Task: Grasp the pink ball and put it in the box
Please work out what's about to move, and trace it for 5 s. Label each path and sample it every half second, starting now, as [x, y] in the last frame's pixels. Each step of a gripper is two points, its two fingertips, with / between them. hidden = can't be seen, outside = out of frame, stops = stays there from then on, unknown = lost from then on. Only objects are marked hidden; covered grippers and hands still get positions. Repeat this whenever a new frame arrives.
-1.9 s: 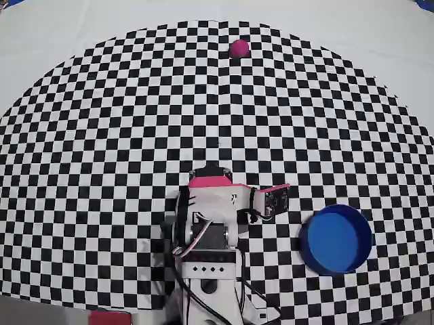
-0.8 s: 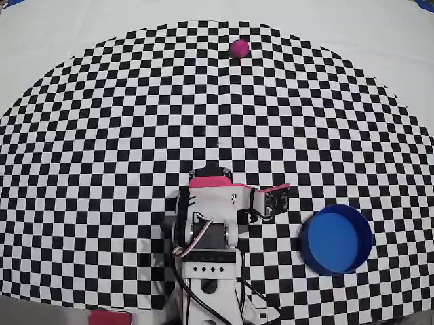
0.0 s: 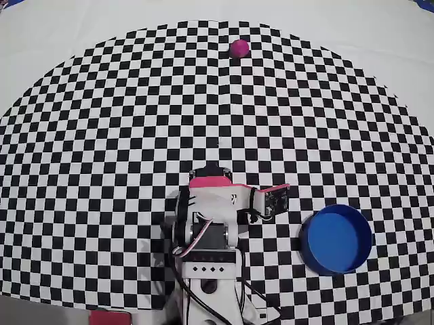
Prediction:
gripper: [219, 151]/[219, 150] [219, 151]/[219, 150] [219, 151]/[219, 150] [219, 151]/[219, 150] [219, 151]/[219, 150] [219, 151]/[219, 150] [219, 131]/[218, 124] [222, 107]/[197, 93] [227, 89]/[194, 89] [241, 88]/[207, 87] [252, 90]/[218, 87]

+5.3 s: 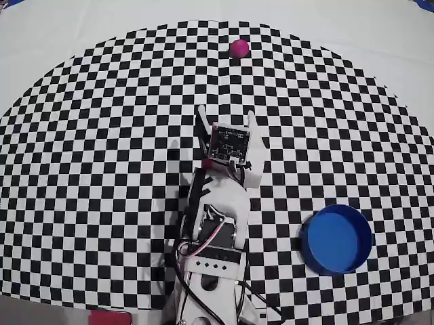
gripper: [253, 90]/[220, 87] [255, 89]/[222, 86] [256, 87]/[224, 83] [255, 78]/[224, 75] [257, 67]/[227, 64] [259, 57]/[229, 55] [260, 49]/[232, 47] [261, 43]/[234, 41] [263, 35]/[237, 33] [259, 31]/[234, 29] [260, 27]/[236, 26]

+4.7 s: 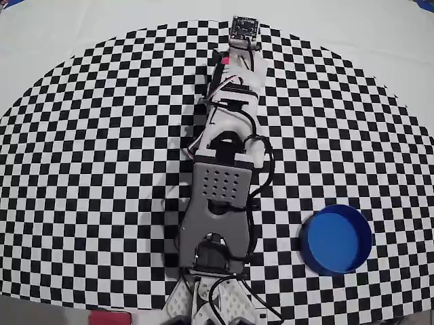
gripper: [259, 30]/[234, 28] [261, 26]/[236, 25] [261, 24]/[237, 22] [264, 23]/[241, 21] [265, 22]/[242, 20] [267, 22]/[243, 20] [267, 23]/[244, 21] [266, 21]/[244, 19] [266, 21]/[244, 19] [266, 26]/[243, 24] [266, 22]/[243, 20]

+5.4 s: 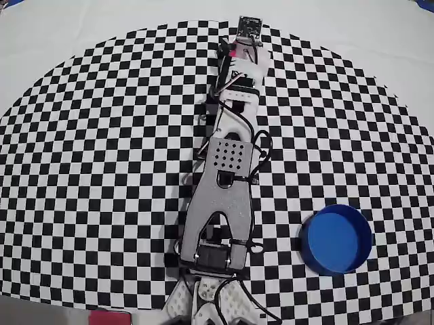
gripper: [266, 22]/[243, 20] [263, 20]/[240, 19] [263, 19]/[240, 18] [264, 23]/[241, 21] [263, 23]/[241, 21] [263, 25]/[241, 23] [263, 25]/[241, 23] [264, 25]/[249, 24] [264, 25]/[254, 24] [266, 24]/[256, 23] [273, 11]/[262, 10]

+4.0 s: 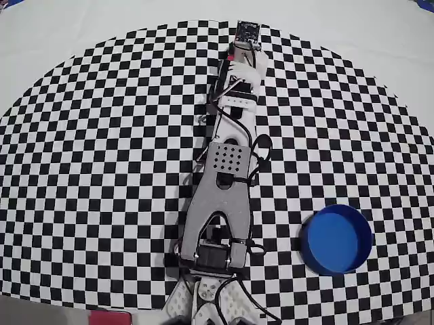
gripper: [264, 25]/[254, 24] [266, 24]/[256, 23] [273, 11]/[262, 10] [275, 9]/[264, 7] [279, 7]/[268, 5] [281, 9]/[269, 7] [290, 18]/[277, 16] [293, 33]/[279, 30] [295, 54]/[281, 51] [302, 82]/[287, 77] [317, 108]/[303, 102]

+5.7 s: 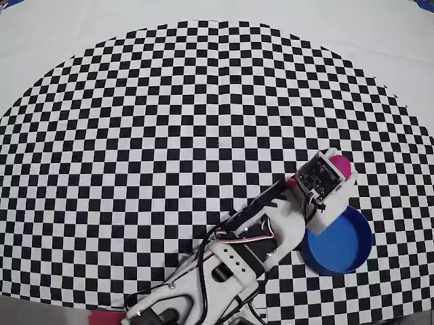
pink ball: [339, 167] [349, 182] [359, 196] [366, 213] [364, 220] [361, 223] hidden hidden hidden hidden hidden
gripper: [373, 147]/[362, 137] [388, 163]/[378, 151] [398, 180]/[389, 168] [405, 201]/[398, 188] [402, 212]/[395, 199] [398, 220]/[392, 207] [393, 223]/[387, 211] [388, 225]/[382, 213] [384, 224]/[378, 212] stops

